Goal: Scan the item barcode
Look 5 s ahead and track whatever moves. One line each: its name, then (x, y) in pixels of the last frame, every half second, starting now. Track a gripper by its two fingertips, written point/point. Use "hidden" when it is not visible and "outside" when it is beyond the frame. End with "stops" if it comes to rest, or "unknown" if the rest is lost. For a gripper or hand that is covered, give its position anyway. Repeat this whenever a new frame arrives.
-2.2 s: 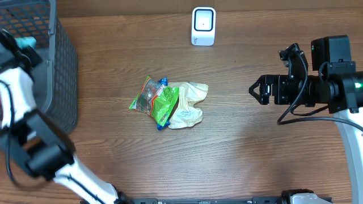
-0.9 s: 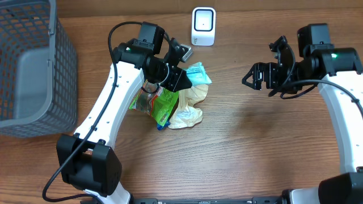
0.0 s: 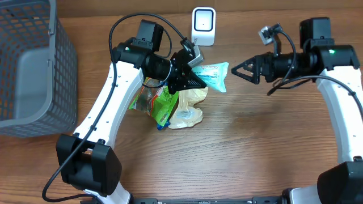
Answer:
teal packet: (210, 76) (210, 74) (209, 73) (213, 77) (214, 77) (215, 77) (216, 77) (216, 76) (216, 75) (218, 75) (220, 75)
robot's left gripper: (203, 80)/(204, 81) (204, 79)/(204, 80) (201, 77)/(202, 78) (200, 80)/(201, 80) (158, 67)/(172, 71) (154, 67)/(170, 70) (170, 72)/(188, 72) (189, 62)/(205, 64) (199, 61)/(209, 64) (205, 63)/(210, 66) (210, 72)/(215, 73)
robot's right gripper: (230, 71)/(240, 66) (212, 74)/(223, 71) (210, 71)/(212, 71) (215, 77)/(218, 78) (235, 75)/(237, 76) (233, 81)/(234, 83) (228, 81)/(229, 83) (228, 81)/(229, 83) (228, 79)/(228, 80) stops

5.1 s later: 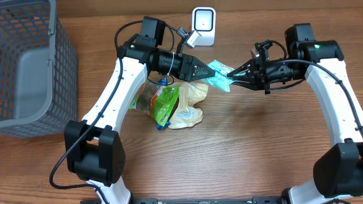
teal packet: (220, 75) (220, 75) (217, 72) (215, 71) (216, 70) (221, 74) (221, 74) (225, 72) (243, 62) (236, 51) (219, 42)
robot's left gripper: (210, 72)/(213, 73) (213, 70)/(213, 70) (209, 72)/(209, 71) (206, 69)/(206, 69) (206, 70)/(207, 69) (213, 74)/(213, 74) (213, 74)/(213, 74) (212, 78)/(214, 70) (194, 78)/(202, 62) (161, 72)/(172, 61) (152, 72)/(166, 63)
robot's right gripper: (228, 79)/(228, 80) (227, 75)/(237, 88) (235, 74)/(251, 79) (238, 80)/(249, 73) (251, 71)/(263, 52) (226, 83)/(227, 61) (228, 79)/(229, 70) (229, 74)/(229, 73) (250, 64)/(251, 63) (246, 50)/(246, 50) (226, 43)/(226, 42)

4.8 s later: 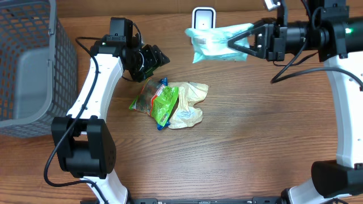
teal packet: (219, 43) (218, 40) hidden hidden hidden hidden hidden (207, 9) (209, 10) (212, 12) (212, 14)
robot's left gripper: (153, 72)/(167, 61) (149, 72)/(166, 63) (143, 73)/(165, 63) stops
robot's right gripper: (227, 44)/(227, 43) (226, 41)/(226, 41) (217, 32)/(218, 31) (221, 20)/(223, 20) (217, 17)/(218, 17) (212, 15)/(212, 14) (212, 19)/(212, 18) (210, 13)/(211, 12) (213, 14)/(213, 13) (214, 16)/(215, 15) (215, 18)/(215, 16)

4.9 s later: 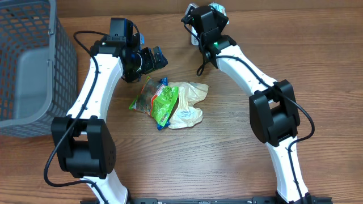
teal packet: (214, 13) (206, 19) (208, 20) (209, 21) (209, 22) hidden hidden (310, 95) (312, 97) (314, 100) hidden
robot's right gripper: (216, 17)/(216, 16) (205, 24)/(206, 22) (208, 23)/(208, 22) (208, 23)/(209, 22) (209, 34)/(209, 32) (254, 15)/(255, 14) (325, 66)/(326, 67) (316, 81)/(326, 96) (319, 52)/(334, 67) (261, 51)/(278, 60) (211, 77)/(225, 83)

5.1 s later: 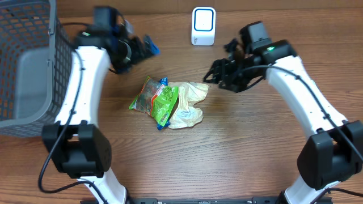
green snack bag: (155, 100) (155, 100) (154, 100) (148, 102) (147, 104) (172, 98) (188, 89) (238, 112) (239, 114) (240, 117) (239, 118)
blue wrapped bar: (163, 104) (163, 104) (163, 104) (159, 105) (157, 106) (174, 107) (178, 106) stops
crumpled beige pouch: (188, 104) (188, 104) (187, 101) (187, 99) (190, 97) (197, 96) (199, 95) (209, 88) stops
robot's left gripper: (131, 63)/(154, 50) (88, 59)/(113, 42) (85, 61)/(110, 44) (85, 61)/(110, 44) (85, 61)/(110, 44) (84, 61)/(110, 45) (84, 61)/(110, 44) (82, 62)/(108, 45) (82, 62)/(108, 45) (92, 66)/(116, 51) (94, 65)/(119, 51)
robot's right gripper: (203, 82)/(217, 87) (168, 101)/(183, 104) (162, 102)/(176, 106) (151, 94)/(162, 97) (153, 104)/(153, 104) (175, 89)/(175, 89) (186, 85)/(186, 85) (244, 102)/(251, 105) (242, 107)/(264, 113) (244, 90)/(268, 93) (237, 118)/(257, 119)

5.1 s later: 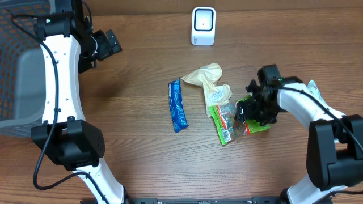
green snack bag: (239, 118) (229, 126) (229, 129) (229, 129) (229, 129) (229, 130) (229, 132) (229, 133) (230, 133) (233, 134) (224, 113)
robot's right gripper: (236, 120)/(256, 120) (239, 128)/(239, 128) (234, 115)/(248, 123) (225, 103)/(243, 104) (209, 122)/(229, 115) (219, 123)/(219, 123) (220, 102)/(220, 102) (201, 120)/(223, 107) (203, 129)/(227, 118) (215, 128)/(216, 128) (213, 101)/(213, 101)

